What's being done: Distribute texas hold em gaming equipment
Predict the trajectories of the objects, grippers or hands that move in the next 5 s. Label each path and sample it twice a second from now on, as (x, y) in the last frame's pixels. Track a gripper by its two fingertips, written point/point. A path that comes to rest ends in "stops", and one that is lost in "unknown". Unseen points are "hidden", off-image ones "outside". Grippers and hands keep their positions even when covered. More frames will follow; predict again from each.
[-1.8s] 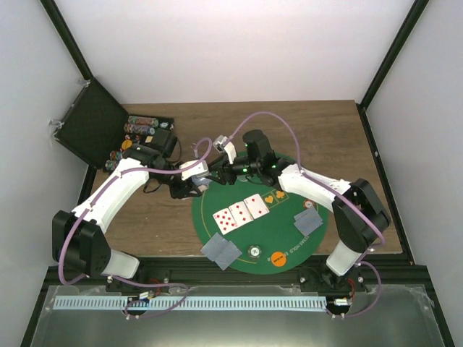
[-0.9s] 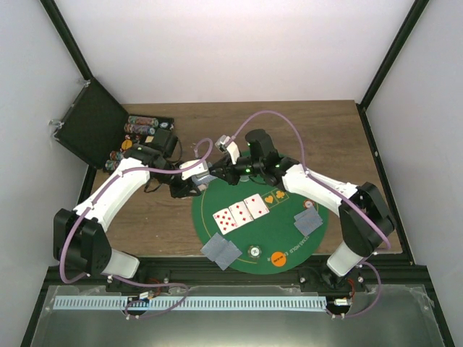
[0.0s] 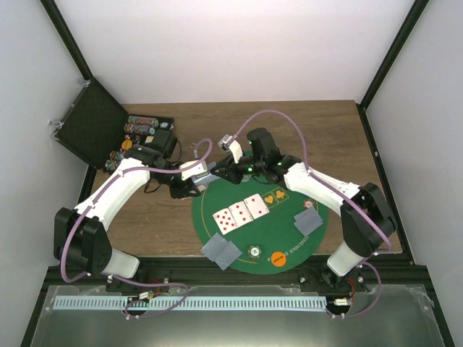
blue-backed playing card: (205, 173) (209, 171) (221, 160) (253, 163) (272, 185) (277, 193) (274, 196) stops
blue-backed playing card: hidden (198, 175) (193, 172) (190, 169) (191, 169) (191, 169) (191, 169) (191, 169) (190, 169) (193, 173) (197, 180)
deck of blue-backed cards: (198, 180) (197, 178) (193, 174) (191, 171) (191, 171) (191, 171) (191, 171) (191, 171) (191, 171) (193, 175) (197, 182)
robot's left gripper: (197, 187)/(200, 195) (197, 185)/(199, 193) (191, 181)/(194, 188) (190, 179)/(193, 185) (190, 179)/(193, 186) (190, 179)/(193, 186) (190, 179)/(193, 186) (190, 179)/(193, 186) (190, 179)/(193, 186) (189, 181)/(193, 188) (197, 192)/(199, 199)
robot's right gripper: (212, 171)/(213, 169) (215, 170)/(215, 170) (223, 161)/(223, 161) (267, 168)/(267, 168) (279, 188)/(279, 188) (282, 197)/(282, 197) (279, 202)/(279, 202) (278, 202)/(278, 202) (275, 200)/(277, 204) (276, 186)/(285, 199) (223, 164)/(228, 157)

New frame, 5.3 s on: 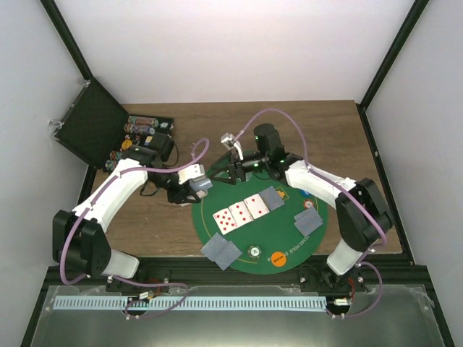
blue-backed playing card: (199, 184) (200, 183) (200, 182) (200, 181) (200, 181) (200, 180) (202, 177) (230, 175) (260, 174) (286, 185) (290, 187)
deck of blue-backed cards: (199, 186) (200, 185) (200, 184) (200, 183) (200, 183) (199, 182) (198, 181) (196, 179) (193, 177) stops
robot's left gripper: (198, 194)/(199, 201) (199, 193)/(200, 201) (198, 192)/(200, 199) (199, 190)/(201, 197) (199, 191)/(201, 198) (199, 189)/(201, 197) (198, 188)/(200, 196) (195, 190)/(197, 198) (191, 185)/(194, 192) stops
robot's right gripper: (209, 178)/(211, 169) (204, 178)/(205, 173) (204, 174)/(204, 174) (207, 173)/(208, 170) (200, 178)/(204, 171) (202, 174)/(206, 168) (206, 171)/(209, 168) (211, 170)/(211, 170) (250, 156)/(250, 156) (288, 184)/(288, 184) (293, 187)/(293, 187)

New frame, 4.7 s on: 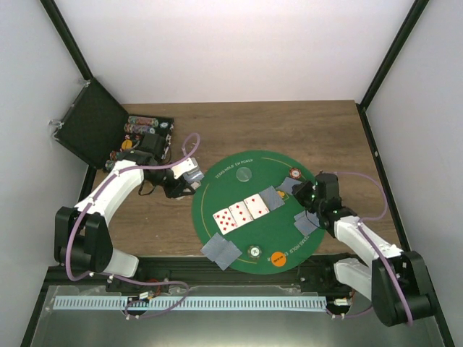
deck of blue-backed cards: (192, 176) (192, 176) (191, 177) (190, 180) (189, 183) (188, 188) (186, 194) (185, 199) (184, 200) (181, 202) (180, 202)
robot's left gripper: (191, 186)/(194, 192) (191, 186)/(194, 192) (191, 186)/(194, 192) (189, 187)/(193, 193) (187, 191)/(190, 198) (182, 201)/(185, 208) (180, 203)/(184, 211) (178, 199)/(186, 214) (176, 198)/(185, 218) (178, 174)/(190, 195) (129, 148)/(156, 151)
robot's right gripper: (294, 186)/(294, 186) (292, 186)/(292, 186) (292, 188)/(292, 188) (292, 190)/(292, 190) (292, 192)/(293, 196) (289, 191)/(293, 199) (285, 183)/(292, 198) (287, 181)/(296, 201) (289, 179)/(302, 198) (300, 138)/(322, 147) (327, 151)/(351, 156)

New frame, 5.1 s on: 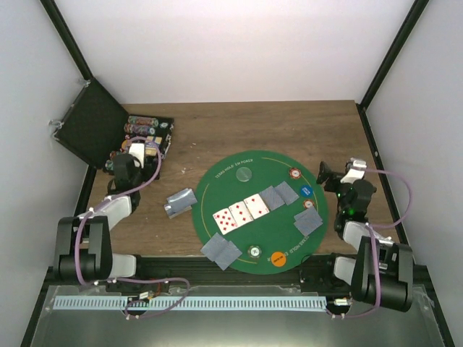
robot's left gripper: (131, 158)/(157, 159) (138, 165)/(163, 167) (138, 158)/(163, 160) stops
robot's right gripper: (322, 162)/(346, 166) (310, 166)/(334, 163) (299, 165)/(322, 158) stops

